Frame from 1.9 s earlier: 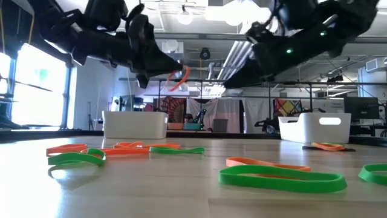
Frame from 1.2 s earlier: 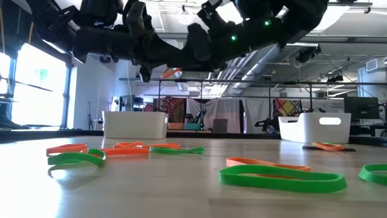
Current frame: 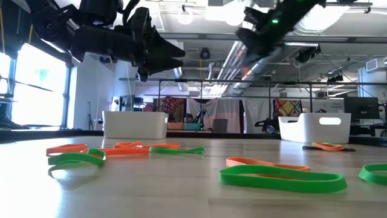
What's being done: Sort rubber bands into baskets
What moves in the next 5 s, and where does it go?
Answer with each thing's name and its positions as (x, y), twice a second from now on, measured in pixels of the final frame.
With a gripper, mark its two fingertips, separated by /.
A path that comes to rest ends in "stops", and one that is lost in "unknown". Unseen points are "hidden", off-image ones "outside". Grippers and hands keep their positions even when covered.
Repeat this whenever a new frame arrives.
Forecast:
orange rubber band: (244, 64) (297, 85) (310, 111) hidden hidden hidden hidden hidden hidden hidden hidden
green rubber band: (325, 144) (325, 144) (325, 144) (325, 144) (325, 144) (325, 144) (325, 144) (325, 144) (319, 142) (308, 143) (307, 144)
robot's right gripper: (241, 66)/(241, 66) (296, 87)/(296, 87) (305, 107)/(305, 107) (304, 121)/(304, 121) (306, 129)/(307, 129) (300, 103)/(310, 102) (301, 94)/(311, 96) (318, 136)/(329, 136) (320, 149)/(326, 148) (257, 104)/(257, 104) (254, 102)/(255, 103)

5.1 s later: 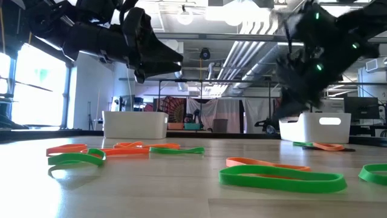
green rubber band: (307, 144) (307, 144) (294, 139) (266, 125) (218, 105) (171, 97) (150, 105) hidden hidden hidden hidden
robot's left gripper: (182, 68)/(184, 60) (182, 69)/(184, 62) (182, 69)/(184, 62) (180, 70)/(183, 65) (171, 67)/(171, 67) (142, 47)/(142, 47) (139, 49)/(139, 49) (138, 47)/(138, 47) (138, 47)/(138, 46) stops
robot's right gripper: (271, 120)/(273, 121) (302, 141)/(307, 141) (301, 146)/(302, 146) (257, 116)/(257, 116) (218, 102)/(218, 102) (164, 80)/(164, 80) (146, 102)/(146, 102) (142, 102)/(148, 103) (152, 96)/(152, 96) (147, 97)/(147, 97) (158, 101)/(158, 101)

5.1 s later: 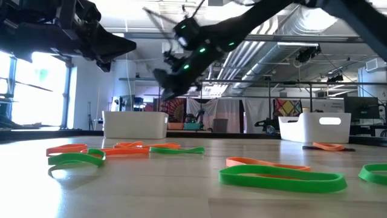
robot's left gripper: (137, 45)/(137, 45) (139, 52)/(139, 52) (146, 53)/(146, 53) (152, 60)/(152, 60) (142, 106)/(139, 104) (129, 133)/(121, 131) (133, 145)/(128, 146) (123, 151)/(123, 151) (160, 100)/(160, 100) (173, 93)/(173, 92) (163, 146)/(165, 145)
robot's right gripper: (163, 99)/(163, 99) (194, 86)/(194, 86) (230, 81)/(230, 81) (237, 82)/(237, 82) (237, 83)/(237, 83) (237, 83)/(237, 83) (237, 83)/(237, 83) (238, 84)/(238, 84) (238, 83)/(238, 85) (237, 68)/(236, 75) (237, 70)/(236, 76)

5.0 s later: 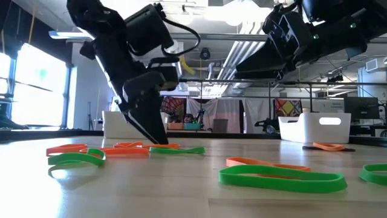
orange rubber band: (160, 147) (161, 146) (196, 111) (208, 88) (220, 65) (237, 64) (280, 83) hidden hidden hidden hidden
robot's left gripper: (163, 147)/(165, 146) (166, 146)/(166, 146) (201, 105)/(201, 105) (220, 59)/(220, 59) (228, 46)/(228, 46) (228, 42)/(231, 39) (225, 42)/(230, 33) (222, 46)/(226, 37) (220, 51)/(225, 43) stops
robot's right gripper: (237, 70)/(236, 76) (237, 70)/(236, 76) (241, 67)/(239, 75) (233, 50)/(234, 60) (232, 47)/(232, 50) (238, 56)/(238, 56) (285, 79)/(285, 79) (312, 105)/(313, 105) (302, 105)/(312, 103) (304, 101)/(307, 104) (313, 129)/(311, 127)

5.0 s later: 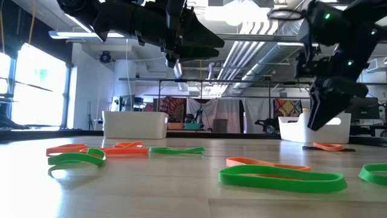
orange rubber band: (328, 147) (327, 146) (313, 141) (295, 105) (312, 101) (323, 110) hidden hidden hidden hidden hidden
robot's left gripper: (220, 53)/(224, 45) (220, 53)/(225, 45) (219, 54)/(224, 46) (218, 56)/(223, 48) (217, 58)/(223, 51) (217, 59)/(222, 52) (218, 58)/(223, 51) (218, 58)/(223, 51) (218, 58)/(222, 51) (210, 50)/(212, 45) (147, 93)/(145, 92)
robot's right gripper: (313, 129)/(311, 127) (317, 147)/(314, 144) (299, 135)/(299, 135) (289, 90)/(289, 90) (319, 95)/(319, 95) (328, 105)/(328, 105) (324, 110)/(324, 110) (324, 119)/(324, 119) (314, 118)/(319, 118) (302, 98)/(307, 98) (279, 81)/(280, 81)

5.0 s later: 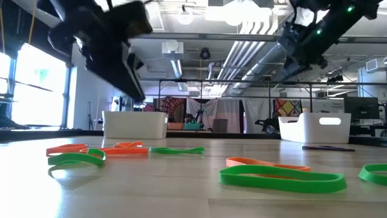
orange rubber band: (129, 145) (129, 145) (139, 133) (161, 97) (186, 63) (190, 60) (230, 73) (270, 85) (291, 92) hidden hidden
robot's left gripper: (145, 98)/(143, 97) (136, 142)/(138, 142) (146, 131)/(146, 131) (172, 84)/(172, 84) (196, 46)/(196, 46) (198, 42)/(198, 41) (191, 67)/(193, 59) (176, 89)/(180, 84) (175, 91)/(179, 86) (175, 91)/(179, 87) (173, 94)/(175, 89)
robot's right gripper: (279, 80)/(279, 80) (277, 76)/(280, 77) (270, 81)/(270, 81) (233, 87)/(233, 88) (202, 54)/(201, 56) (191, 52)/(191, 52) (204, 77)/(204, 77) (265, 82)/(265, 81) (304, 100)/(304, 100) (314, 119)/(315, 118) (309, 114)/(315, 112)

